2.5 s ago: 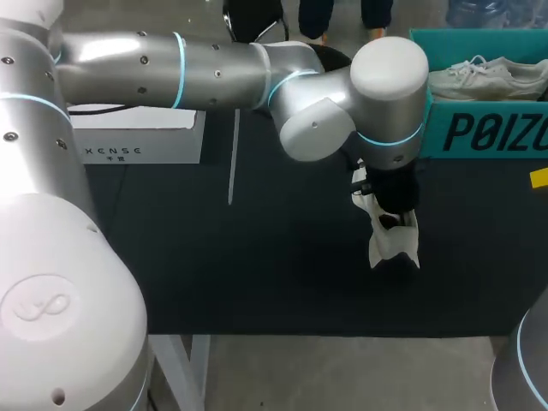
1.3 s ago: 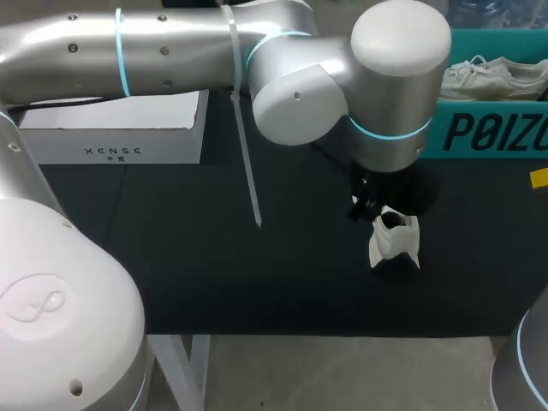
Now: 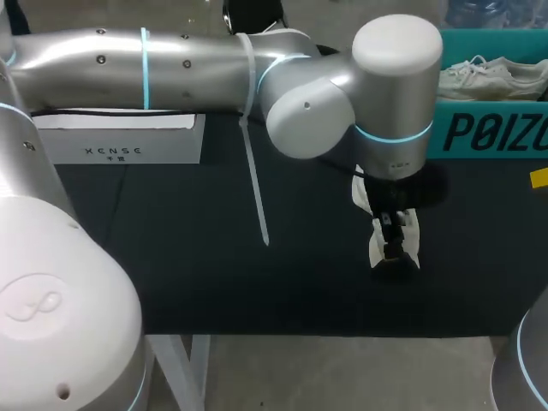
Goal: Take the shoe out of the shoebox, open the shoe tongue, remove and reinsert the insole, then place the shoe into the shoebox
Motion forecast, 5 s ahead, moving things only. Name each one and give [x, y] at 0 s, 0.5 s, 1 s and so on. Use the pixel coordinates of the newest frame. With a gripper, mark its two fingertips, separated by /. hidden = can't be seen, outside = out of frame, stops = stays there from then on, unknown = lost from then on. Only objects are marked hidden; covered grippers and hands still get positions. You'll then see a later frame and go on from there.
white sneaker with black logo: [387, 214] [387, 214] [387, 214] [387, 214] [382, 192] [374, 155] [325, 134] [255, 122] [191, 106] [162, 93] [158, 89]
robot's left gripper: [379, 220]/[389, 259] [401, 217]/[410, 253] [400, 223]/[409, 259] [401, 238]/[406, 259] [407, 240]/[408, 243] [377, 200]/[375, 203] [277, 142]/[274, 143] [188, 125]/[183, 125] [121, 104]/[117, 105] [89, 97]/[84, 98] [88, 98]/[83, 99]

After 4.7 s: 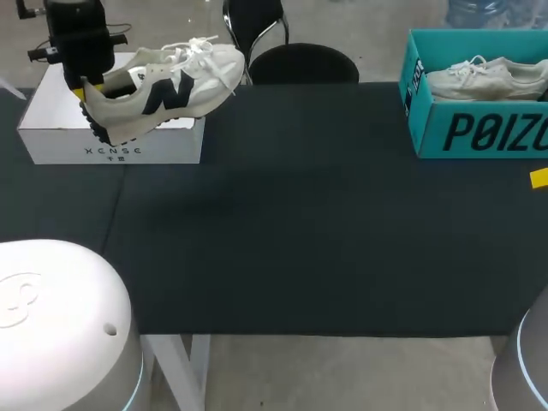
white sneaker with black logo: [161, 90] [156, 88] [98, 75] [103, 79] [108, 82] [119, 87] [125, 101] [131, 110] [139, 113] [147, 116] [154, 118]
white shoebox: [116, 109] [116, 109] [116, 109] [116, 109] [116, 109] [116, 109] [116, 109] [119, 109] [125, 110] [131, 111] [137, 112]
robot's left gripper: [89, 98]/[84, 99] [83, 92]/[78, 93] [17, 58]/[12, 58] [4, 55]/outside [30, 61]/[25, 60] [54, 73]/[50, 72] [58, 83]/[55, 83] [71, 105]/[68, 104] [77, 107]/[73, 106] [89, 110]/[85, 109] [94, 114]/[91, 113]

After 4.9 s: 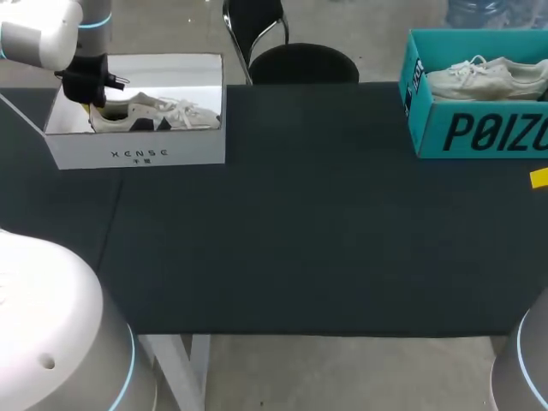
robot's left gripper: [95, 112]/[91, 111] [93, 115]/[89, 114] [100, 104]/[72, 103] [102, 55]/[64, 70] [114, 63]/[81, 87] [112, 58]/[82, 83] stops
robot's right gripper: [531, 182]/[546, 184] [531, 182]/[546, 184] [531, 182]/[546, 184] [531, 182]/[546, 184] [531, 182]/[546, 184] [531, 182]/[546, 184] [546, 182]/outside outside outside outside outside

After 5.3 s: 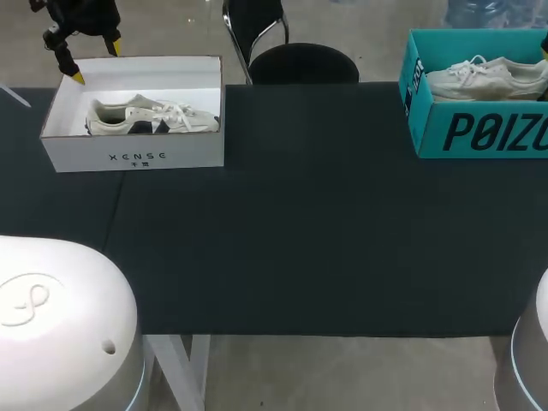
plain white sneaker: [491, 84] [491, 84] [491, 84] [491, 84] [491, 84] [491, 84] [491, 84] [491, 84] [496, 84] [496, 74] [503, 56]
robot's right gripper: outside [534, 60]/outside [530, 67]/outside [526, 73]/outside [530, 70]/outside [527, 71]/outside [527, 71]/outside [533, 72]/outside outside outside outside

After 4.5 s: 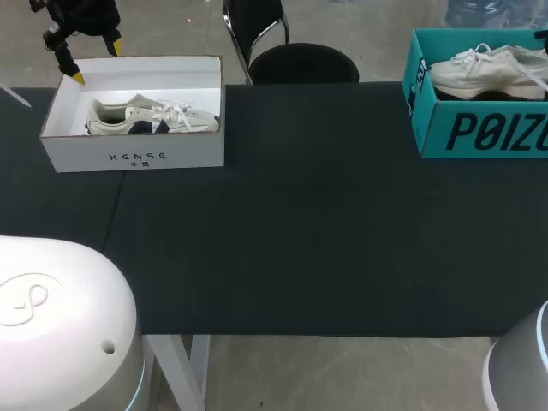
plain white sneaker: [496, 74] [503, 56] [516, 42] [510, 45] [503, 48] [496, 55] [493, 61] [483, 73] [454, 113] [414, 166] [384, 200]
robot's right gripper: outside outside outside outside outside outside outside outside [546, 84]/outside [491, 139]/[495, 138] [459, 173]/[464, 172]

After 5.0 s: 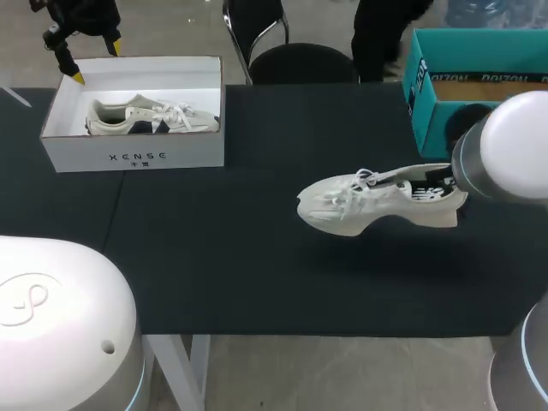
plain white sneaker: [384, 200] [361, 208] [353, 214] [347, 219] stops
robot's right gripper: [459, 173]/[464, 172] [432, 182]/[436, 180] [419, 189]/[423, 189] [415, 200]/[419, 199] [406, 202]/[427, 200] [396, 195]/[440, 188] [400, 191]/[441, 181] [412, 211]/[441, 186] [437, 226]/[447, 188] [453, 233]/[448, 191] [475, 232]/[465, 193]

